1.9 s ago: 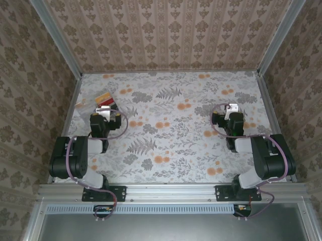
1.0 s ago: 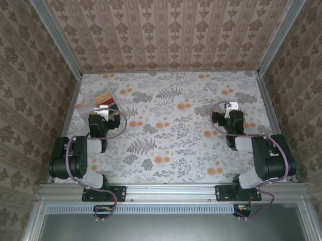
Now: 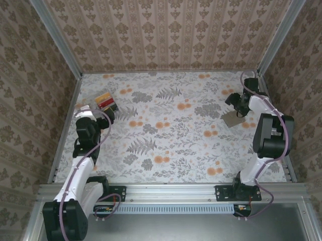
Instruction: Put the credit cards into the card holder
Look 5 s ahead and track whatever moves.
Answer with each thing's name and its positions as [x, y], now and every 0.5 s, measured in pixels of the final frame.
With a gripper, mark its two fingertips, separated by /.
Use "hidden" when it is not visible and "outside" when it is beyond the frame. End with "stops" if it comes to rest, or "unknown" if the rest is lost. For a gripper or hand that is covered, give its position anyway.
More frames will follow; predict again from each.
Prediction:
grey-brown card holder: [233, 118] [231, 119] [230, 120] [229, 120] [213, 126] [201, 130] [199, 131] [194, 129] [191, 129] [188, 130] [180, 135]
robot's left gripper: [91, 115]/[107, 109] [102, 116]/[116, 111] [112, 119]/[126, 115] [120, 118]/[134, 115] [121, 118]/[135, 116] [128, 121]/[142, 119] [134, 122]/[148, 120] [137, 121]/[151, 119] [139, 123]/[152, 121] [145, 125]/[157, 123] [153, 129]/[162, 127]
robot's right gripper: [229, 103]/[238, 110] [225, 110]/[234, 117] [213, 114]/[222, 121] [224, 110]/[233, 117] [207, 120]/[214, 129] [203, 117]/[211, 123] [203, 125]/[211, 130] [192, 135]/[200, 140] [192, 129]/[201, 132] [194, 128]/[199, 129] [182, 135]/[187, 137]

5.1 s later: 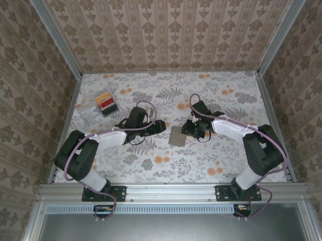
robot's left gripper: [156, 129]/[165, 127] [165, 132]/[172, 130] [170, 134]/[176, 132] [173, 133]/[174, 133] [175, 131]/[175, 131] [174, 132]/[174, 132] [171, 135]/[171, 135] [170, 137]/[170, 137] [168, 139]/[168, 139] [159, 137]/[167, 134] [117, 111]/[132, 104]
robot's right gripper: [183, 133]/[188, 135] [183, 134]/[186, 135] [183, 136]/[186, 138] [183, 136]/[187, 138] [180, 134]/[186, 136] [184, 134]/[186, 135] [191, 136]/[195, 137] [191, 139]/[195, 139] [190, 141]/[196, 140] [186, 128]/[195, 128] [174, 122]/[190, 121]

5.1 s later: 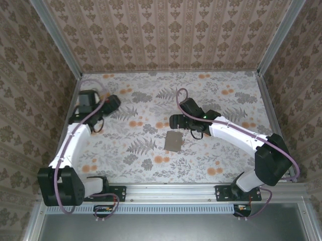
clear plastic box of cards: [97, 105] [97, 105] [97, 105] [97, 105] [97, 105] [97, 105] [97, 105] [97, 106] [100, 107] [109, 109] [125, 110]
black credit card: hidden [110, 111] [110, 111] [110, 111] [110, 111] [110, 111] [110, 111] [110, 111] [112, 113] [120, 116] [133, 120]
robot's left gripper: [103, 111]/[117, 101] [71, 112]/[83, 98] [72, 113]/[79, 104] [74, 108]/[79, 104] [75, 107]/[78, 104] [75, 110]/[79, 106] [76, 110]/[80, 107] [76, 108]/[79, 107] [78, 107]/[80, 106] [89, 104]/[90, 103] [109, 100]/[110, 100]

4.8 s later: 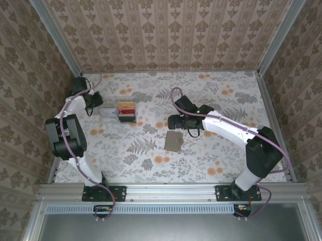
clear plastic box of cards: [118, 110] [137, 110] [145, 111] [148, 111] [149, 111] [154, 110] [168, 108] [176, 108] [177, 107] stops
black credit card: [127, 119] [142, 121] [149, 122] [151, 123] [152, 123] [155, 121] [166, 119] [174, 119] [176, 119] stops
robot's left gripper: [99, 102]/[100, 102] [121, 97]/[123, 96] [134, 94]/[137, 94] [137, 94]/[139, 94] [137, 94]/[140, 94] [134, 93]/[141, 93] [134, 95]/[142, 94] [143, 106]/[151, 105] [140, 109]/[150, 107] [132, 114]/[144, 111] [124, 118]/[136, 112]
robot's right gripper: [172, 124]/[188, 123] [171, 119]/[183, 118] [162, 106]/[169, 104] [161, 106]/[166, 105] [162, 107]/[165, 106] [167, 107]/[169, 106] [182, 111]/[184, 110] [192, 110]/[194, 109] [189, 105]/[197, 103] [171, 114]/[178, 111] [174, 117]/[180, 114]

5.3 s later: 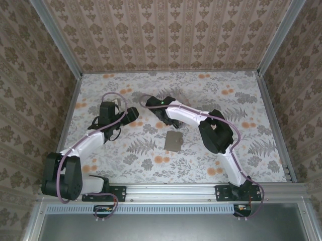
clear plastic box of cards: [179, 106] [180, 106] [181, 106] [181, 106] [181, 106] [182, 105] [183, 105] [183, 105] [185, 104] stops
black credit card: [177, 122] hidden hidden hidden hidden hidden hidden hidden hidden [172, 113] [180, 125]
robot's left gripper: [124, 118]/[136, 112] [124, 118]/[136, 112] [124, 118]/[136, 112] [125, 118]/[136, 112] [125, 119]/[137, 112] [125, 119]/[137, 113] [125, 119]/[137, 113] [125, 119]/[137, 113] [126, 119]/[137, 113] [126, 120]/[137, 114] [132, 119]/[143, 114]
robot's right gripper: [175, 118]/[180, 115] [177, 117]/[182, 113] [178, 115]/[182, 112] [179, 114]/[182, 111] [178, 116]/[182, 112] [178, 116]/[183, 111] [180, 114]/[183, 111] [180, 112]/[182, 110] [179, 113]/[180, 113] [179, 110]/[179, 109] [187, 120]/[188, 120]

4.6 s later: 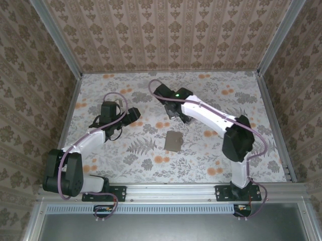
black credit card: [172, 113] [182, 128] [179, 135] [181, 139] [185, 142] [184, 143] [183, 144] [184, 144] [187, 143] [190, 144] [192, 146]
robot's left gripper: [127, 119]/[138, 113] [134, 119]/[145, 114] [144, 124]/[155, 120] [147, 125]/[158, 121] [152, 126]/[163, 123] [157, 130]/[167, 127] [158, 131]/[167, 128] [159, 132]/[170, 130] [162, 134]/[175, 136] [163, 137]/[176, 138] [167, 134]/[183, 139]
robot's right gripper: [180, 110]/[180, 109] [187, 123]/[187, 123] [178, 130]/[179, 130] [182, 133]/[183, 133] [187, 136]/[187, 136] [185, 137]/[186, 138] [185, 139]/[185, 139] [186, 139]/[187, 139] [189, 139]/[190, 139] [193, 140]/[194, 140] [196, 141]/[196, 141]

